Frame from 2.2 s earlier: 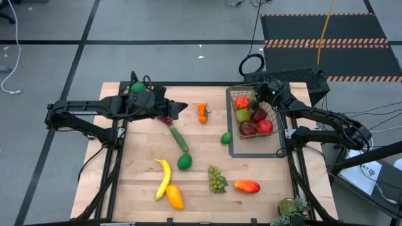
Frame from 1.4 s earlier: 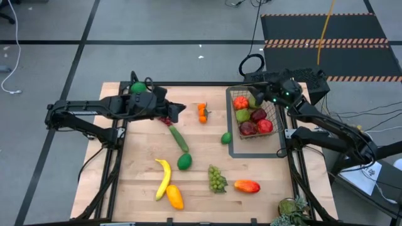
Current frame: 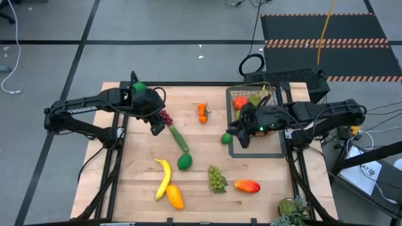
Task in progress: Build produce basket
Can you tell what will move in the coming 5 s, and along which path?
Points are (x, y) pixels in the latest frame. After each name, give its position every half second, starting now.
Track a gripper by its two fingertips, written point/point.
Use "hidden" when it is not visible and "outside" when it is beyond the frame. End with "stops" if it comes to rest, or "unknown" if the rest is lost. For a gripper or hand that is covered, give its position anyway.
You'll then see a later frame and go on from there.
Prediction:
red-orange mango: (247, 186) (247, 186) (247, 186) (247, 186) (246, 185) (243, 184) (239, 175) (233, 139) (234, 98) (241, 82) (248, 66)
robot's left gripper: (164, 121)/(166, 124) (169, 126)/(171, 128) (187, 128)/(189, 130) (204, 138)/(206, 140) (199, 146)/(201, 148) (197, 145)/(199, 147) (196, 148)/(198, 150) (180, 126)/(181, 129) (164, 99)/(166, 102) (167, 94)/(169, 98) (167, 96)/(169, 98)
robot's right gripper: (227, 132)/(229, 126) (256, 170)/(256, 163) (267, 194)/(264, 183) (263, 194)/(258, 179) (253, 194)/(248, 179) (249, 192)/(246, 178) (245, 187)/(243, 176) (232, 147)/(231, 141) (231, 99)/(230, 95) (240, 69)/(241, 61) (241, 71)/(245, 58)

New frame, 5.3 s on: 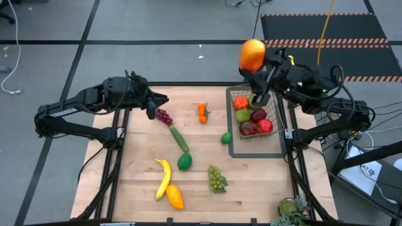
red-orange mango: (252, 56) (256, 53) (262, 43) (268, 37) (270, 39) (263, 56) (258, 79) (255, 111) (253, 124) stops
robot's left gripper: (168, 97)/(169, 99) (167, 94)/(169, 96) (167, 91)/(169, 93) (166, 89)/(168, 91) (166, 88)/(168, 90) (166, 89)/(168, 91) (166, 89)/(168, 92) (167, 89)/(169, 92) (169, 91)/(171, 93) (170, 95)/(172, 98) (170, 104)/(171, 107)
robot's right gripper: (244, 69)/(251, 53) (247, 64)/(257, 48) (251, 58)/(257, 46) (264, 43)/(262, 41) (270, 36)/(261, 42) (256, 49)/(253, 53) (257, 94)/(263, 96) (260, 130)/(268, 125) (256, 132)/(259, 122) (256, 130)/(259, 119) (254, 136)/(261, 124)

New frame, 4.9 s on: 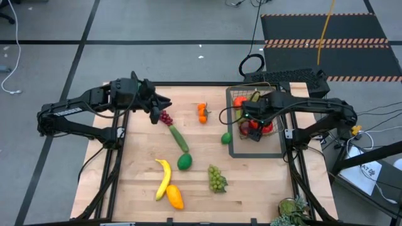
yellow mango: (175, 196) (175, 196) (175, 196) (175, 196) (175, 196) (175, 196) (175, 196) (175, 199) (180, 186) (170, 154) (161, 122)
robot's left gripper: (171, 101)/(172, 104) (162, 117)/(163, 119) (166, 120)/(168, 123) (177, 152)/(180, 153) (172, 195)/(183, 195) (171, 209)/(187, 206) (168, 198)/(181, 196) (172, 198)/(183, 198) (178, 186)/(188, 188) (170, 148)/(175, 152) (165, 117)/(166, 122)
robot's right gripper: (254, 134)/(262, 121) (243, 138)/(252, 129) (230, 115)/(235, 110) (247, 112)/(245, 102) (251, 111)/(249, 98) (252, 111)/(249, 97) (253, 112)/(249, 98) (253, 112)/(249, 98) (250, 105)/(250, 93) (231, 102)/(232, 99) (200, 118)/(201, 111)

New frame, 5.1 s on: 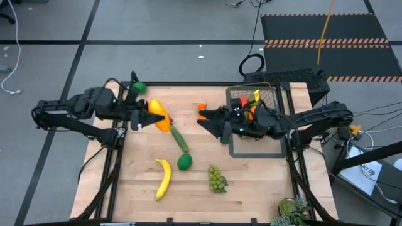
yellow mango: (159, 116) (155, 97) (150, 78) (151, 72) (153, 70) (154, 70) (155, 68) (160, 61) (177, 64) (203, 84) (232, 88)
robot's left gripper: (166, 113)/(166, 118) (158, 81)/(151, 88) (159, 71)/(155, 81) (159, 57)/(157, 73) (160, 56)/(166, 78) (160, 56)/(168, 78) (161, 54)/(167, 76) (167, 51)/(172, 67) (183, 56)/(187, 65) (206, 80)/(210, 81) (240, 85)/(243, 84)
robot's right gripper: (198, 119)/(200, 112) (202, 117)/(203, 110) (206, 116)/(207, 107) (207, 116)/(208, 108) (207, 115)/(209, 107) (207, 111)/(209, 104) (206, 110)/(209, 102) (206, 113)/(207, 104) (215, 120)/(214, 108) (241, 114)/(237, 97) (258, 107)/(255, 86)

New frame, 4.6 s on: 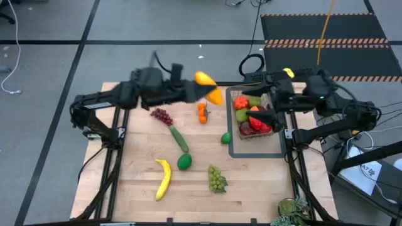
yellow mango: (208, 88) (233, 86) (228, 68) (217, 56) (219, 63) (219, 63) (219, 63) (217, 64) (211, 73) (203, 84) (195, 95)
robot's left gripper: (212, 85)/(217, 85) (243, 82)/(245, 82) (234, 65)/(235, 64) (221, 49)/(221, 52) (225, 59)/(226, 63) (225, 59)/(226, 61) (225, 60)/(226, 62) (219, 55)/(219, 58) (199, 75)/(198, 77) (155, 86)/(158, 91) (161, 88)/(165, 94)
robot's right gripper: (246, 113)/(242, 94) (263, 106)/(259, 85) (246, 94)/(250, 73) (226, 77)/(240, 56) (217, 73)/(233, 54) (218, 74)/(230, 58) (219, 73)/(227, 61) (221, 70)/(230, 60) (239, 68)/(249, 59) (259, 67)/(267, 63) (251, 72)/(259, 68)

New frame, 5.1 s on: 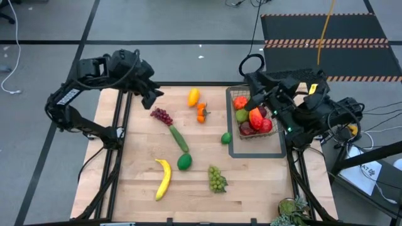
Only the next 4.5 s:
yellow mango: (193, 97) (193, 94) (194, 93) (195, 91) (194, 92) (192, 92) (193, 91) (198, 91) stops
robot's left gripper: (161, 88)/(164, 94) (170, 89)/(180, 97) (189, 97)/(203, 97) (193, 98)/(206, 95) (189, 90)/(203, 87) (182, 82)/(195, 85) (185, 88)/(195, 96) (190, 90)/(203, 94) (192, 93)/(201, 98) (195, 99)/(204, 99)
robot's right gripper: (247, 75)/(255, 71) (247, 77)/(254, 75) (274, 52)/(285, 48) (279, 52)/(290, 46) (277, 57)/(287, 50) (275, 61)/(284, 53) (274, 61)/(283, 54) (271, 62)/(280, 55) stops

